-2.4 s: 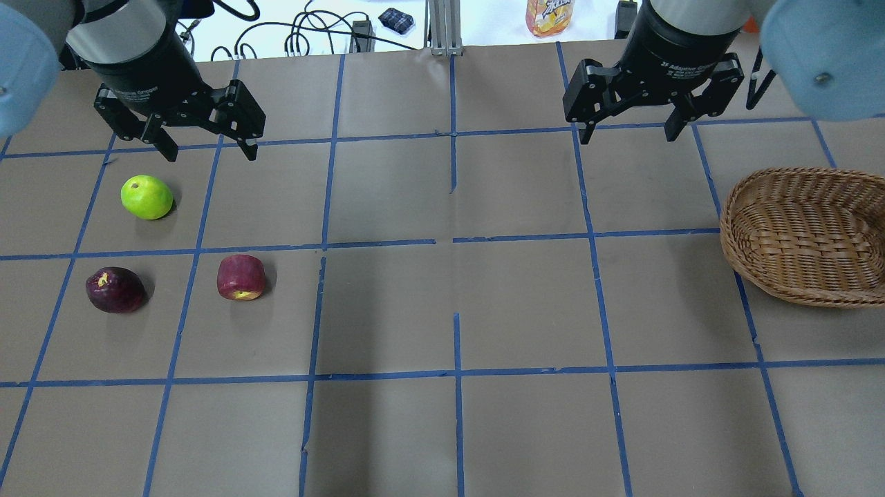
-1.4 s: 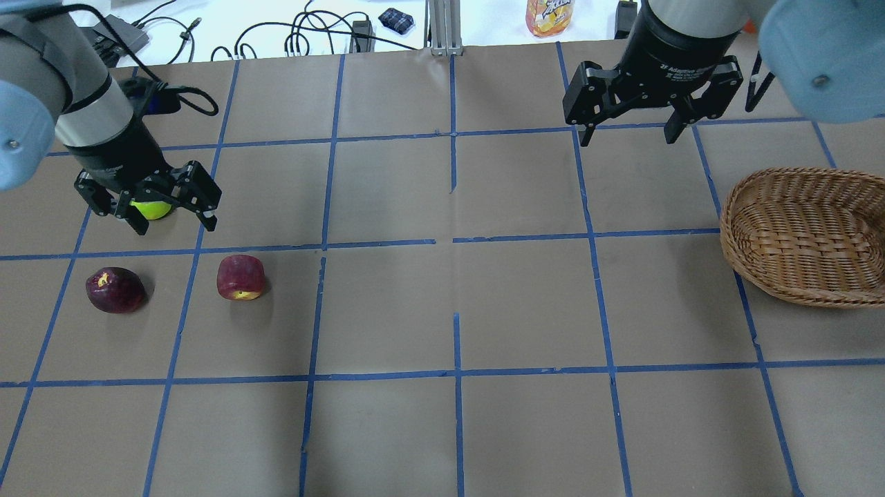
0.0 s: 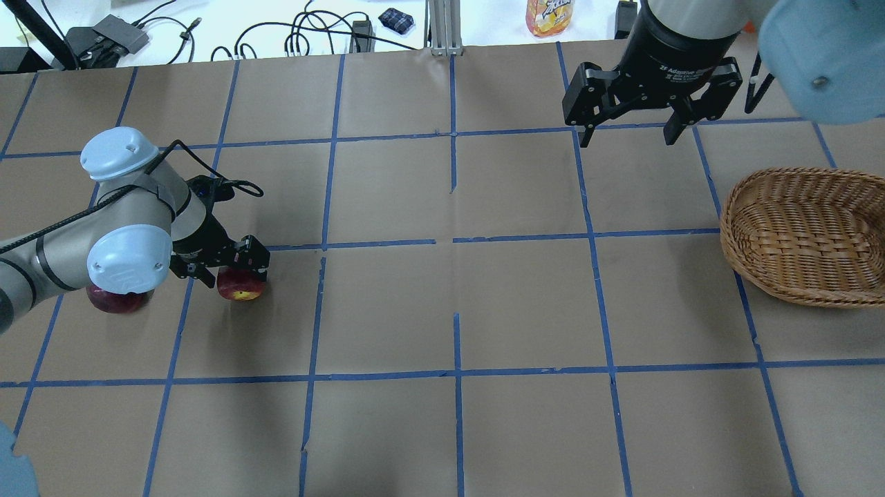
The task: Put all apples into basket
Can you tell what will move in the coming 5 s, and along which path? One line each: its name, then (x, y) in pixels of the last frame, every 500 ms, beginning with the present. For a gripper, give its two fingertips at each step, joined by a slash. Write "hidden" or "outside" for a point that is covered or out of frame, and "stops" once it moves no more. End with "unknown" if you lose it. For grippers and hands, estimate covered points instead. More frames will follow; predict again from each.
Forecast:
red apple: (242, 277) (254, 260) (330, 235) (390, 224) (423, 222) (455, 220) (458, 220) (458, 220) (458, 220) (467, 219) (580, 208)
robot's left gripper: (216, 283)/(263, 277) (224, 277)/(264, 273) (306, 243)/(347, 235) (414, 224)/(454, 214) (440, 231)/(481, 222) (391, 201)/(439, 191) (238, 200)/(291, 195) (91, 236)/(147, 234) (53, 283)/(104, 279) (75, 285)/(120, 281) (90, 295)/(133, 289)
robot's right gripper: (584, 141)/(662, 139) (584, 141)/(662, 139) (584, 141)/(662, 140) (584, 141)/(662, 140) (584, 141)/(663, 140) (584, 141)/(662, 139) (525, 131)/(591, 137) (449, 164)/(503, 171) (432, 215)/(481, 217) (435, 226)/(481, 228) (460, 203)/(500, 206)

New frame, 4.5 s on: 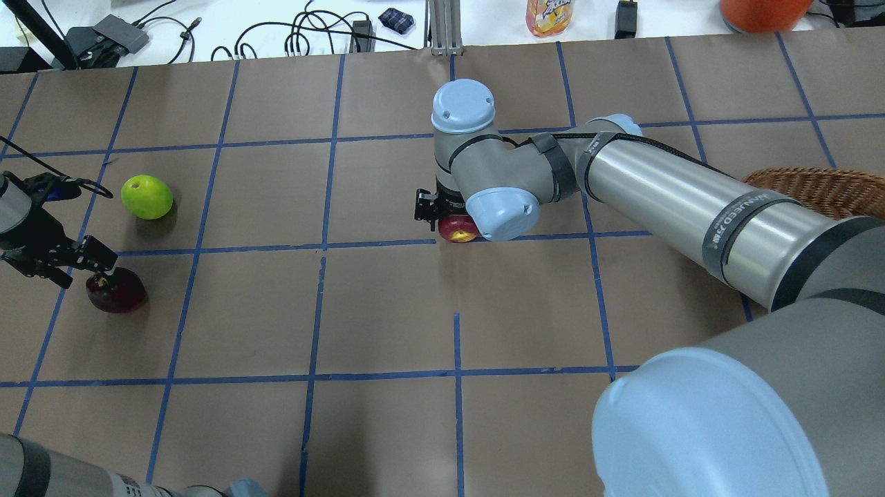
red apple: (458, 220) (571, 208) (685, 197) (793, 191) (866, 220) (866, 224) (860, 228) (860, 230) (860, 231) hidden hidden
dark purple apple: (116, 290) (119, 282) (122, 275) (142, 261) (281, 209) (385, 213) (434, 215) stops
robot's left gripper: (73, 285)/(119, 281) (89, 294)/(132, 289) (94, 295)/(133, 290) (118, 267)/(153, 263) (263, 215)/(300, 207) (388, 221)/(426, 212) (412, 224)/(456, 212) (328, 186)/(376, 174) (184, 180)/(232, 175) (117, 180)/(162, 183) (116, 171)/(157, 177)
robot's right gripper: (435, 227)/(482, 229) (454, 206)/(495, 209) (602, 173)/(647, 174) (775, 200)/(820, 195) (853, 233)/outside (856, 235)/outside (835, 207)/(881, 194) (707, 185)/(758, 179) (567, 170)/(620, 171) (450, 180)/(502, 185) (410, 201)/(460, 206)

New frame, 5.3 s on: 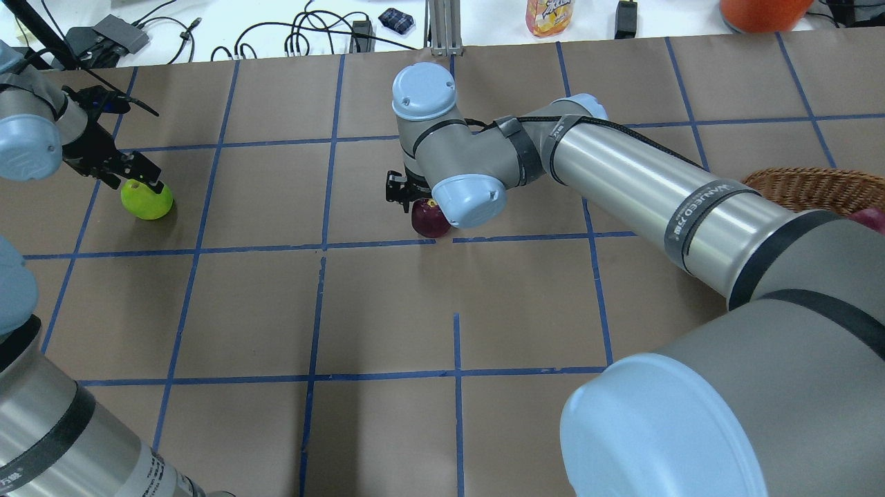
dark purple apple: (433, 215) (433, 214) (496, 189) (618, 157) (754, 192) (818, 226) (824, 234) (823, 236) (823, 236) hidden hidden
green apple: (147, 197) (147, 197) (181, 188) (252, 175) (377, 199) (435, 221) (442, 224) stops
robot's left gripper: (119, 184)/(159, 188) (129, 197)/(167, 199) (137, 191)/(174, 191) (233, 180)/(272, 171) (370, 203)/(413, 190) (417, 228)/(458, 213) (402, 206)/(448, 188) (285, 156)/(343, 146) (184, 144)/(256, 136) (170, 160)/(244, 154) (168, 161)/(243, 156)
robot's right gripper: (409, 209)/(457, 213) (411, 212)/(454, 216) (439, 187)/(481, 190) (591, 156)/(637, 156) (742, 191)/(786, 185) (797, 231)/(840, 223) (802, 232)/(853, 222) (725, 199)/(777, 186) (560, 167)/(613, 165) (441, 195)/(491, 204) (420, 215)/(468, 223)

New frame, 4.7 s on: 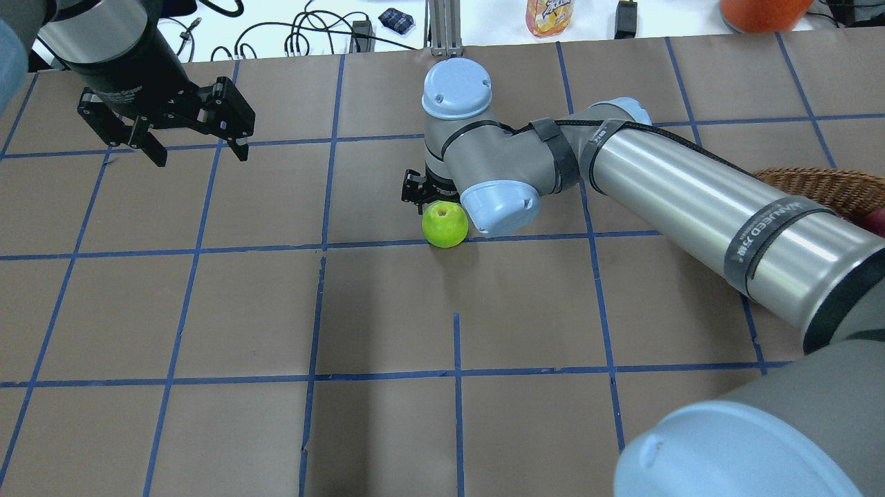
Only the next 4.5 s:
dark purple apple: hidden hidden hidden hidden (823, 236) (833, 237) (845, 237) stops
green apple: (445, 224) (445, 224) (445, 218) (540, 194) (683, 186) (774, 217) (807, 254) (803, 263) stops
robot's right gripper: (424, 210)/(473, 218) (420, 221)/(467, 228) (425, 222)/(469, 226) (520, 181)/(568, 181) (679, 187)/(727, 179) (761, 239)/(806, 228) (779, 252)/(829, 241) (785, 231)/(836, 219) (738, 169)/(800, 165) (632, 135)/(708, 138)

